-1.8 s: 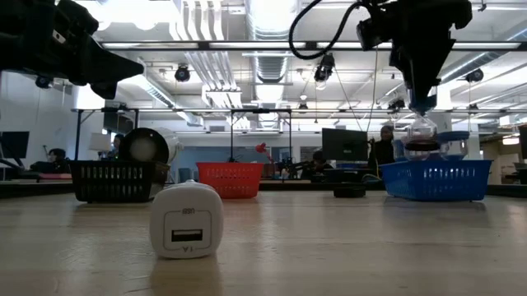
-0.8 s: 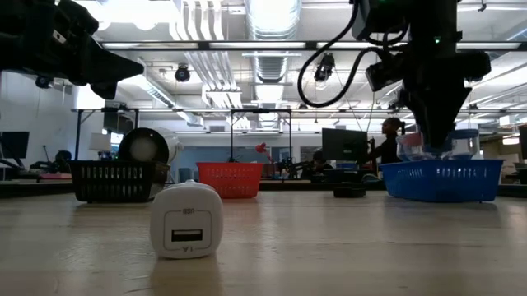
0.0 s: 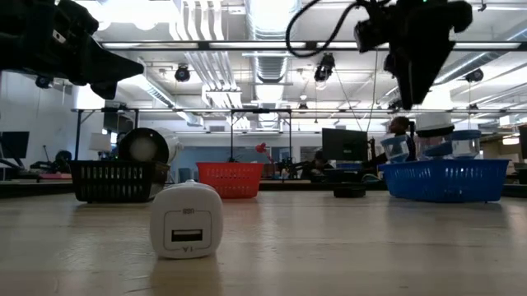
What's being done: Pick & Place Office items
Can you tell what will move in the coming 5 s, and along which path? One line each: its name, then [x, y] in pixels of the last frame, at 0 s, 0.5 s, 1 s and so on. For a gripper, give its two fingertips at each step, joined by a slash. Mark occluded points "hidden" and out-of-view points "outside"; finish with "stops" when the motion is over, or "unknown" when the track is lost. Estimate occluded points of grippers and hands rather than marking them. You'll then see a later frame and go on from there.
robot's right gripper: [416, 104]/[407, 110] outside outside outside [438, 21]/[437, 22] [436, 31]/[435, 32] [403, 24]/[403, 25] [346, 47]/[346, 47] [350, 101]/[342, 104] [353, 148]/[333, 148] [360, 184]/[339, 183]

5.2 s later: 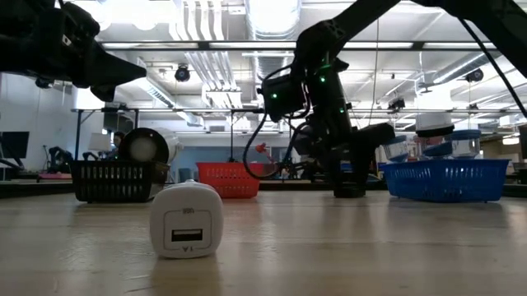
black tape roll: [349, 192] [350, 189] [351, 186] [330, 85] [338, 12] [378, 28] [383, 47] [338, 56] [270, 101] [235, 146] hidden
robot's right gripper: [361, 188]/[339, 186] [360, 198]/[340, 195] [350, 195]/[340, 194] [301, 96]/[296, 99] outside [385, 12]/[380, 22] [388, 36]/[383, 46] [344, 38]/[342, 48] [262, 86]/[264, 92] [227, 135]/[231, 138] [221, 153]/[226, 155]

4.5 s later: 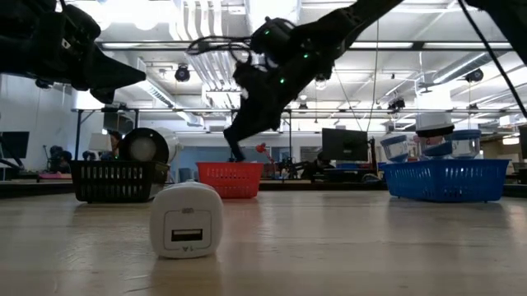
robot's left gripper: [145, 77]/[145, 77] [145, 78]/[145, 78] [145, 79]/[145, 79] [145, 80]/[144, 79] [145, 78]/[145, 77] [138, 80]/[138, 79] [131, 61]/[131, 61] [90, 70]/[89, 68] outside outside outside
robot's right gripper: [227, 135]/[231, 138] [221, 153]/[226, 155] [226, 102]/[231, 109] outside [381, 1]/[381, 1] [391, 33]/[391, 33] [396, 42]/[396, 42] [396, 42]/[396, 42] [396, 42]/[396, 42] [396, 36]/[396, 36] [396, 36]/[396, 36]

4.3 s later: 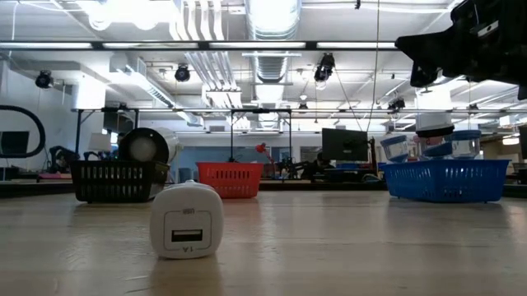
robot's left gripper: outside outside outside outside outside outside outside outside outside [31, 93]/[7, 68] [174, 44]/[171, 31]

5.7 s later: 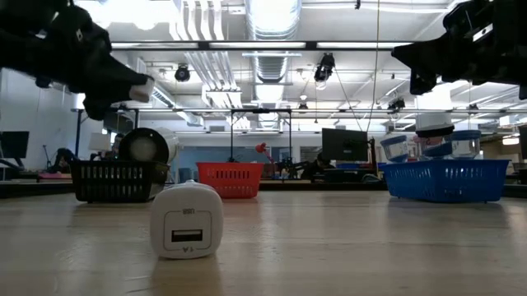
white USB charger: [142, 89] [140, 65] [141, 41] [132, 57] [119, 112] [112, 164] hidden hidden hidden hidden hidden
robot's left gripper: [148, 93]/[146, 83] [146, 74]/[144, 63] [144, 41]/[145, 33] [144, 55]/[145, 47] [119, 116]/[119, 113] [114, 159]/[114, 160] [114, 161]/[113, 162] [146, 98]/[142, 87] [177, 27]/[176, 26] [153, 57]/[153, 57] [145, 86]/[145, 86]
robot's right gripper: [392, 51]/[392, 51] [392, 55]/[392, 55] [392, 55]/[392, 55] [392, 55]/[392, 55] [389, 58]/[389, 58] stops

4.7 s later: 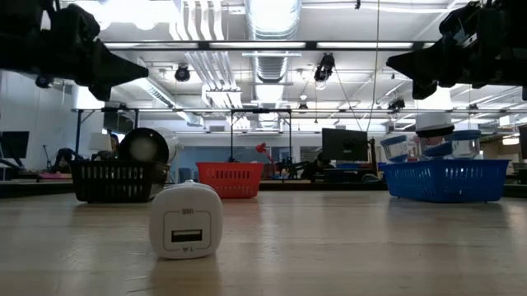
robot's left gripper: [148, 72]/[148, 72] [144, 91]/[144, 91] [145, 89]/[145, 89] [144, 94]/[144, 93] [143, 94]/[143, 94] [143, 85]/[142, 85] stops
robot's right gripper: [387, 61]/[387, 61] [387, 61]/[387, 61] [387, 61]/[387, 61] [389, 60]/[389, 60] [389, 69]/[389, 69] [389, 40]/[389, 40] [458, 31]/[458, 31] outside outside outside outside

